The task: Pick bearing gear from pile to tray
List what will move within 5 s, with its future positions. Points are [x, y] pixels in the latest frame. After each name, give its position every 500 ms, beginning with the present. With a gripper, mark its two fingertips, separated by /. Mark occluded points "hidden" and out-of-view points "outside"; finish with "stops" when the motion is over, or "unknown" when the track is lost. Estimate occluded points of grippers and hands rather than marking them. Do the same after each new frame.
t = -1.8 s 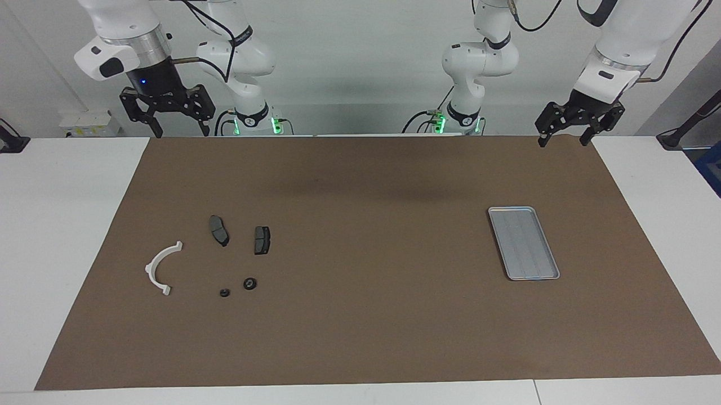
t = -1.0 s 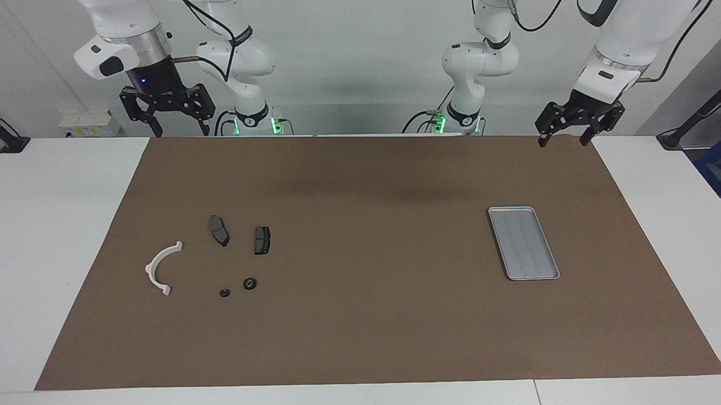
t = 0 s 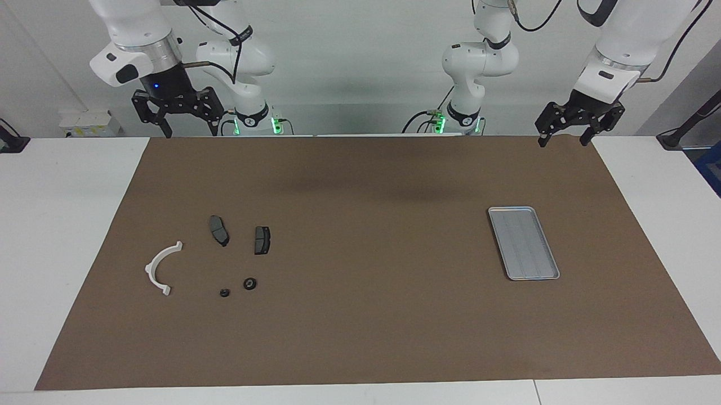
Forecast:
robot's right gripper: [171, 135]/[213, 133] [172, 136]/[214, 135] [180, 160]/[220, 160] [209, 222]/[245, 226] [220, 254]/[252, 262] [227, 272]/[256, 282] [235, 278]/[264, 288] [235, 277]/[263, 288] [236, 274]/[262, 284] [235, 278]/[257, 286] [242, 282]/[254, 287]

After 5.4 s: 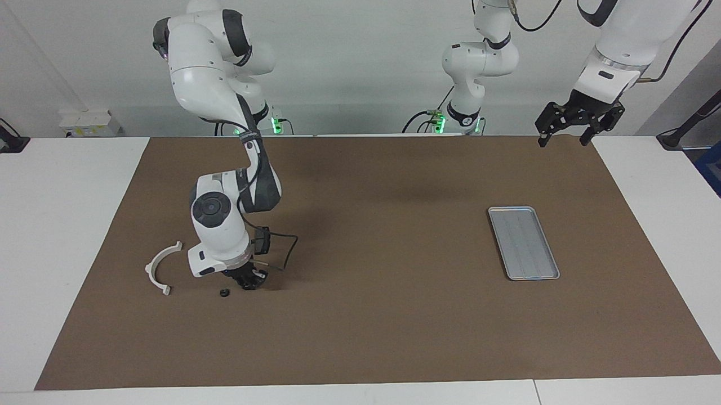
larger black bearing gear: [249, 285] [237, 255] [261, 213] [365, 192] [389, 206] [395, 218] [393, 224] stops
robot's left gripper: [545, 144]/[583, 142] [545, 144]/[583, 142] [545, 144]/[583, 142] [545, 144]/[583, 142] [545, 144]/[583, 142] [545, 144]/[583, 142] [541, 144]/[580, 142] [538, 149]/[576, 147] [467, 180]/[503, 179] [420, 210]/[453, 208] [392, 227]/[422, 223]
robot's right gripper: [242, 283]/[253, 287] [226, 251]/[239, 255] [290, 194]/[304, 199] [364, 187]/[375, 194] [384, 203]/[393, 209] [390, 218]/[399, 224] [389, 222]/[397, 228] [377, 218]/[395, 232] [320, 229]/[346, 247] [236, 254]/[269, 263] [204, 263]/[236, 272]

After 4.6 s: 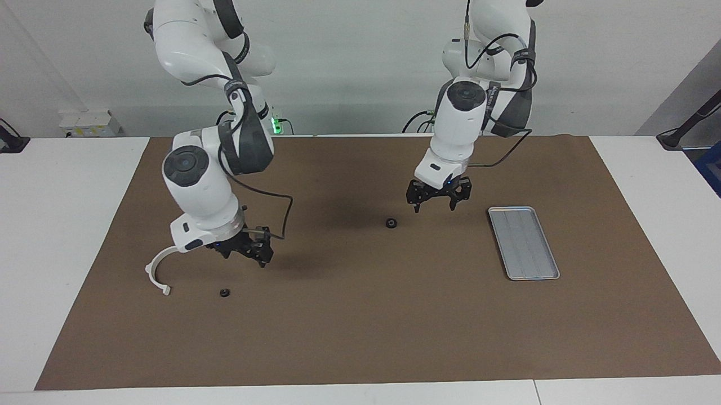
larger black bearing gear: [391, 224] [391, 224] [391, 224] [391, 224] [391, 224] [391, 224] [391, 224] [390, 224] [395, 224] [456, 221] [515, 218]
smaller black bearing gear: [224, 292] [224, 292] [224, 292] [224, 292] [224, 292] [224, 292] [223, 294] [218, 283] [213, 266] [229, 235] [274, 213]
robot's left gripper: [417, 212]/[450, 209] [391, 228]/[421, 224] [387, 227]/[417, 222] [376, 223]/[404, 220] [372, 221]/[400, 218] [371, 223]/[399, 221] [372, 224]/[400, 222] [374, 224]/[402, 223] [384, 226]/[395, 226] [417, 231]/[428, 229] [522, 218]/[534, 218]
robot's right gripper: [228, 256]/[261, 264] [204, 263]/[235, 273] [202, 268]/[232, 277] [205, 279]/[235, 287] [211, 289]/[238, 296] [214, 292]/[233, 297] [218, 295]/[226, 297] [218, 290]/[226, 292] [207, 264]/[215, 266] [211, 226]/[220, 228] [262, 212]/[270, 216]

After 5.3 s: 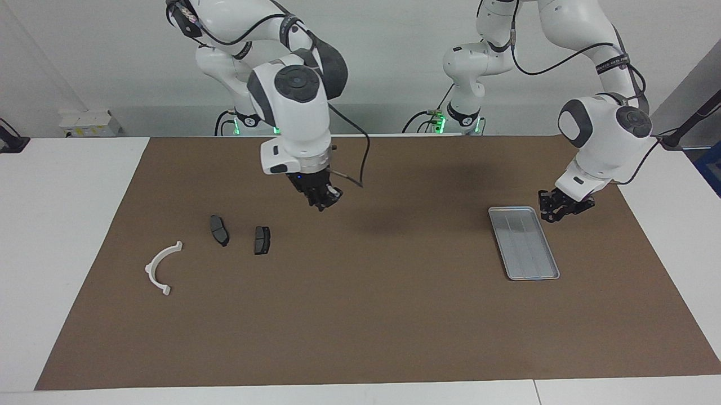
larger black bearing gear: [550, 217] [535, 224] [525, 226] [514, 227] stops
smaller black bearing gear: [319, 206] [376, 208] [384, 219] [388, 229] stops
robot's left gripper: [545, 218]/[557, 219] [531, 225]/[543, 227] [516, 228]/[527, 230] [508, 228]/[519, 230] [507, 227]/[521, 229] [505, 219]/[535, 221] [418, 211]/[448, 209] [379, 212]/[408, 209] [372, 224]/[401, 221] [377, 228]/[405, 225] [378, 230]/[404, 227]
robot's right gripper: [313, 205]/[320, 209] [373, 207]/[380, 211] [385, 221]/[391, 226] [383, 232]/[389, 236] [374, 230]/[387, 239] [346, 231]/[371, 249] [286, 229]/[317, 242] [229, 233]/[264, 241] [209, 231]/[246, 237] [170, 216]/[210, 217] [153, 163]/[194, 164]

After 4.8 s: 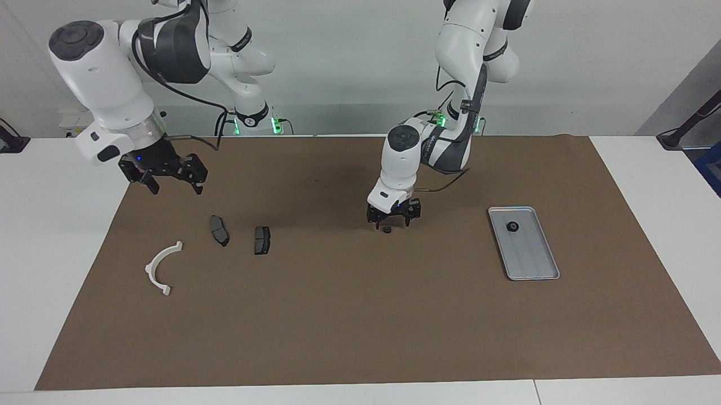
smaller black bearing gear: [386, 230] [386, 230] [388, 230] [407, 235] [470, 232] [530, 233] [524, 241] [525, 248] stops
robot's left gripper: [377, 229]/[405, 226] [378, 231]/[402, 229] [385, 233]/[393, 232] [411, 239]/[418, 237] [515, 226]/[524, 226] [526, 237]/[534, 237] [525, 243]/[533, 244] [525, 249]/[533, 250] [521, 251]/[531, 251] [535, 247]/[567, 246] [600, 199]/[635, 193]
robot's right gripper: [158, 191]/[198, 192] [150, 138]/[192, 139] [153, 123]/[194, 124] [158, 130]/[199, 130] [159, 133]/[199, 133] [161, 147]/[201, 147] stops

